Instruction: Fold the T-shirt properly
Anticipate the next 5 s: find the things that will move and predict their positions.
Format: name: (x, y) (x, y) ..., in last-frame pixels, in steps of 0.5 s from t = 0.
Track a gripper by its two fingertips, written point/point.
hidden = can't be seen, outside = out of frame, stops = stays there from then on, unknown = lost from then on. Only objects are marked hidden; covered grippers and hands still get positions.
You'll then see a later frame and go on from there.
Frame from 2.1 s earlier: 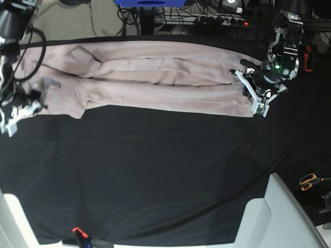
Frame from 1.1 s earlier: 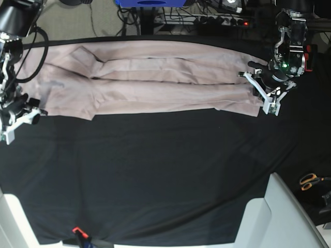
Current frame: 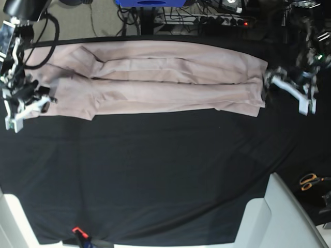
pink T-shirt: (140, 79) (140, 79) (140, 79) (138, 81) (127, 82) (115, 82) (112, 82) (123, 82) (135, 83) (139, 82) (141, 81)
robot's left gripper: (289, 99)/(265, 101) (271, 91)/(250, 90) (246, 93)/(244, 93) (259, 108)/(257, 108) (207, 102)/(205, 102) (163, 102)/(161, 101) (155, 98)/(153, 98) (209, 97)/(207, 97) (244, 98)/(242, 98) (256, 103)/(254, 102) (265, 96)/(263, 95)
robot's right gripper: (45, 113)/(35, 110) (48, 109)/(38, 106) (48, 107)/(37, 104) stops

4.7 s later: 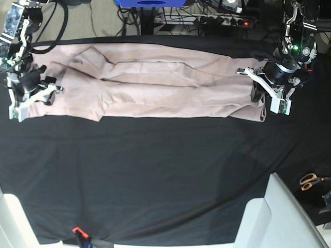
pink T-shirt: (140, 82) (141, 80) (130, 80) (122, 80) (115, 80) (111, 80) stops
robot's left gripper: (257, 100)/(254, 100) (258, 96)/(256, 96) (222, 95)/(220, 94) (196, 96)/(194, 95) (160, 93)/(158, 93) (144, 90)/(142, 89) (138, 85)/(133, 83) (132, 92)/(118, 85) (109, 103)/(92, 93) (253, 111)/(253, 111) (292, 83)/(292, 83)
robot's right gripper: (49, 106)/(39, 103) (49, 106)/(39, 103) (49, 104)/(39, 101) (49, 105)/(38, 102) (49, 104)/(38, 101) (49, 104)/(38, 101) (49, 105)/(38, 102) (49, 104)/(38, 101) (49, 104)/(39, 101) (103, 105)/(91, 108) (126, 102)/(110, 103)

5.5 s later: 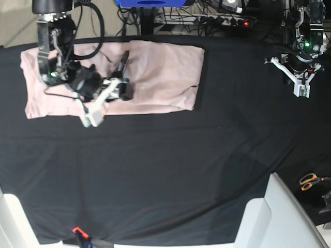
robot's left gripper: (286, 82)/(286, 82) (286, 74)/(286, 74) (286, 75)/(286, 75) (287, 72)/(287, 72) (288, 72)/(288, 72) (301, 74)/(301, 74) stops
robot's right gripper: (130, 100)/(116, 102) (126, 107)/(125, 107) (118, 110)/(117, 110) (115, 106)/(114, 106) (122, 88)/(107, 87) (125, 60)/(111, 59) (139, 58)/(128, 58) (127, 58)/(126, 58) (118, 55)/(117, 55) (114, 55)/(113, 55) (120, 56)/(111, 53)

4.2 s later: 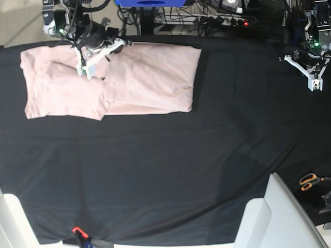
pink T-shirt: (110, 80) (109, 80) (109, 80) (109, 80) (109, 80) (109, 80) (111, 80) (111, 80) (116, 81) (128, 82) (142, 81)
robot's left gripper: (300, 74)/(300, 74) (300, 74)/(300, 74) (299, 74)/(299, 74) (279, 77)/(279, 77) (278, 76)/(277, 76) stops
robot's right gripper: (118, 52)/(118, 52) (114, 55)/(113, 55) (110, 69)/(101, 67) (50, 109)/(43, 107) (19, 95)/(11, 87) (29, 86)/(18, 76) (55, 88)/(43, 81) (55, 81)/(54, 80) (50, 100)/(48, 99) (108, 90)/(105, 89) (138, 93)/(135, 93)

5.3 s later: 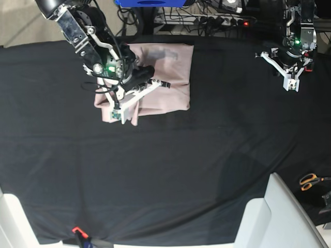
pink T-shirt: (144, 81) (147, 81) (148, 81) (148, 81) (148, 81) (149, 81) (149, 81) (149, 81) (149, 81) (148, 81) (152, 84)
robot's left gripper: (276, 74)/(276, 74) (276, 70)/(276, 70) (276, 71)/(276, 71) (277, 71)/(276, 71) (278, 75)/(278, 75) (279, 77)/(279, 77) (262, 83)/(262, 83) (233, 96)/(216, 92) (208, 74)/(186, 63) (187, 82)/(166, 73) (170, 76)/(168, 75)
robot's right gripper: (140, 94)/(138, 93) (153, 91)/(150, 92) (160, 81)/(157, 82) (163, 84)/(157, 86) (193, 88)/(174, 98) (142, 101)/(142, 101) (143, 71)/(142, 71) (117, 89)/(116, 89) (107, 85)/(106, 85) (107, 83)/(106, 83) (70, 84)/(69, 83)

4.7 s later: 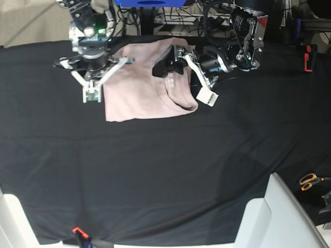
pink T-shirt: (148, 81) (154, 86) (161, 92) (164, 101) (155, 110) (149, 114) stops
robot's left gripper: (180, 83)/(158, 74) (173, 78)/(171, 77) (184, 100)/(182, 97) (183, 127)/(183, 124) (150, 128)/(150, 125) (151, 135)/(150, 132) (151, 137)/(151, 134) (154, 167)/(152, 143) (160, 128)/(160, 128) (161, 99)/(161, 99) (174, 91)/(174, 91)
robot's right gripper: (98, 85)/(97, 85) (62, 84)/(61, 84) (59, 82)/(58, 82) (56, 79)/(55, 79) (56, 79)/(55, 79) (56, 81)/(55, 80) stops

